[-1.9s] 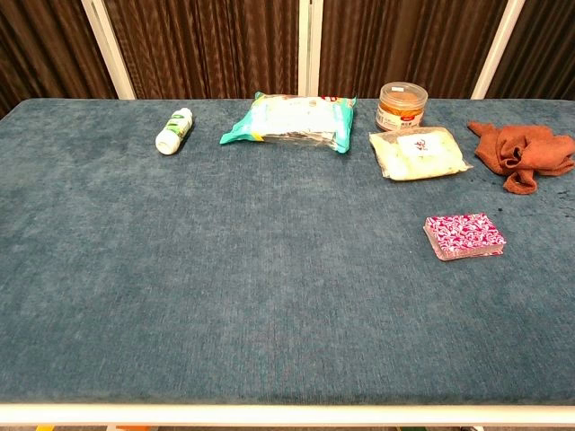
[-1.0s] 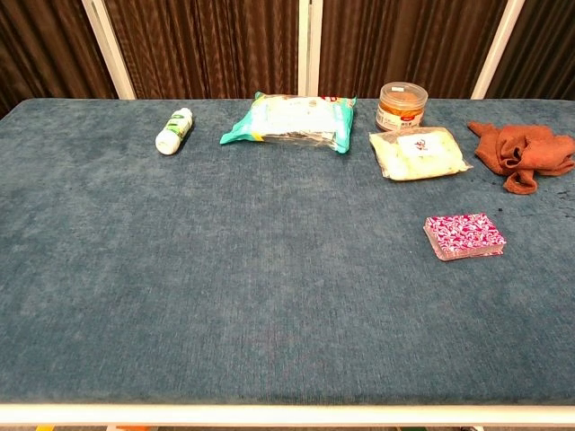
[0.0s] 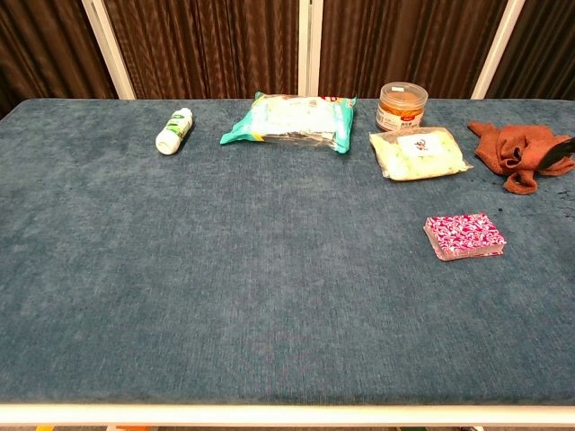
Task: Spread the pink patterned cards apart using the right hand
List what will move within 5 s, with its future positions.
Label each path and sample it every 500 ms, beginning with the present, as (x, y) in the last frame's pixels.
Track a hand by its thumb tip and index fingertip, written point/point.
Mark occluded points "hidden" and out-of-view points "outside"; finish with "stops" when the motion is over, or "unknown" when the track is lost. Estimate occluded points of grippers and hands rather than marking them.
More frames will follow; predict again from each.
thick stack of pink patterned cards: (464, 233) (464, 233) (464, 233) (464, 233) (464, 233) (463, 232) (463, 232) (463, 234) (464, 231) (466, 224) (394, 201)
right robot hand: (573, 228)/(538, 169) (504, 247)/(464, 191) (479, 258)/(443, 204) (477, 255)/(444, 206) (468, 259)/(439, 212) (466, 256)/(439, 213) (469, 254)/(443, 215) (468, 254)/(445, 218) (468, 251)/(446, 215) (470, 243)/(447, 207) (399, 222)/(377, 184)

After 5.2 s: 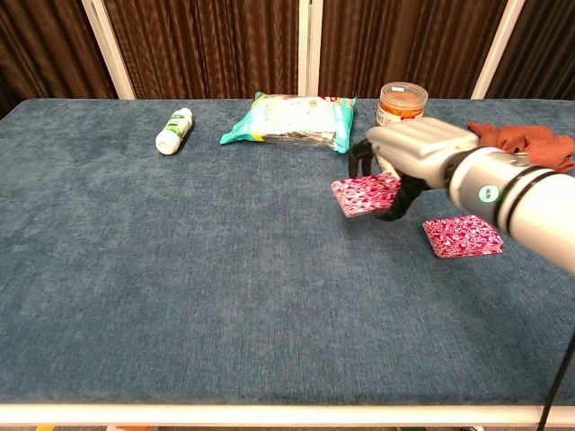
thick stack of pink patterned cards: (369, 194) (362, 220) stops
thin stack of pink patterned cards: (463, 236) (463, 236) (463, 236) (463, 236) (463, 236) (463, 236) (462, 236) (460, 234) (456, 231) (420, 238) (422, 275)
right robot hand: (375, 215)/(353, 177) (369, 237)/(345, 206) (389, 240)/(350, 185) (462, 241)/(422, 190) (476, 258)/(440, 216) (468, 258)/(438, 219) (467, 256)/(441, 221) (466, 254)/(440, 219) (462, 250)/(435, 214) (430, 260)/(397, 220) (434, 299)/(395, 259)

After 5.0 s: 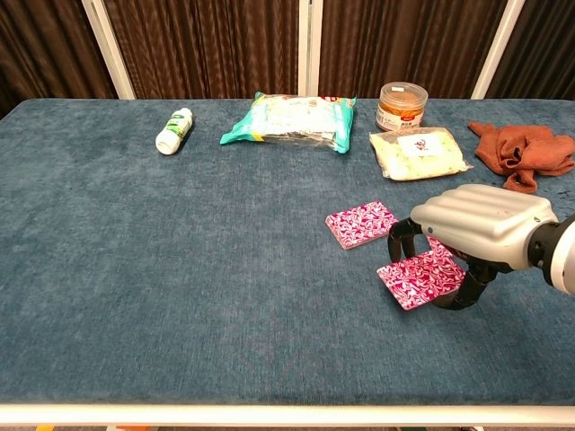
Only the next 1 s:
right robot hand: (434, 302)/(395, 261) (441, 304)/(395, 260) (482, 247)/(433, 190)

